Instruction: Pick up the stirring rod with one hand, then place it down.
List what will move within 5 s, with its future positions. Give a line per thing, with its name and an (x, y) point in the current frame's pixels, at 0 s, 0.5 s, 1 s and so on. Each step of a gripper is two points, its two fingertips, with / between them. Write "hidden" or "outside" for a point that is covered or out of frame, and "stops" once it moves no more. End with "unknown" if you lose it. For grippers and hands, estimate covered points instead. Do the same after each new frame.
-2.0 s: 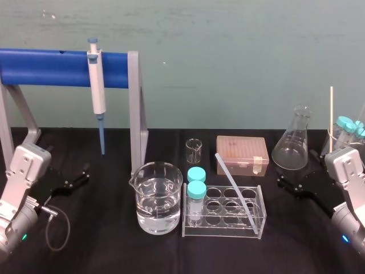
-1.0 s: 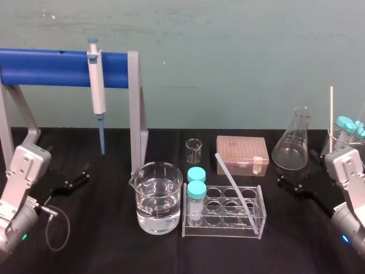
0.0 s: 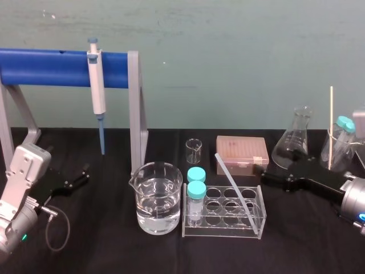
translucent white stirring rod: (238, 193) (238, 193) (238, 193) (238, 193) (238, 193) (238, 193) (239, 192) (240, 187) (241, 172) (257, 134) (267, 110)
robot's right gripper: (252, 169)/(274, 153) (224, 191)/(241, 168) (214, 195)/(232, 170) (211, 186)/(232, 164) (207, 186)/(228, 163) (208, 184)/(226, 164) (213, 179)/(222, 169) (219, 175)/(221, 173) (224, 153)/(226, 151) (239, 122)/(241, 120) (255, 83)/(257, 81)

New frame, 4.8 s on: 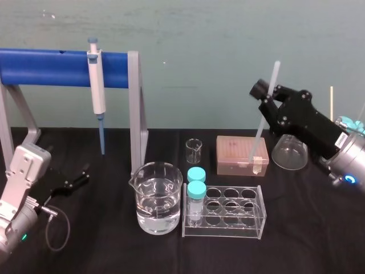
translucent white stirring rod: (266, 112) (269, 106) (269, 110) (269, 112) (269, 113) (269, 114) (268, 115) (269, 119) (272, 144) (265, 161) (259, 165)
robot's right gripper: (253, 88)/(255, 86) (255, 84)/(257, 82) (256, 88)/(258, 86) (256, 90)/(258, 88) (256, 91)/(258, 89) (256, 92)/(258, 90) (254, 93)/(257, 91) (256, 95)/(258, 93) (257, 123)/(259, 121) (251, 140)/(253, 138) (245, 145)/(247, 143)

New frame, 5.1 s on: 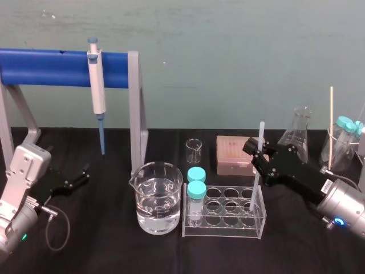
translucent white stirring rod: (258, 166) (254, 178) (253, 187) (253, 190) (253, 191) (250, 193) (246, 194) stops
robot's right gripper: (244, 146)/(246, 144) (240, 159)/(242, 157) (238, 169)/(239, 167) (238, 173)/(240, 171) (238, 174)/(240, 172) (236, 175)/(240, 169) (229, 179)/(243, 164) (227, 183)/(247, 160) (234, 194)/(253, 170) (260, 198)/(278, 174) (295, 156)/(326, 145)

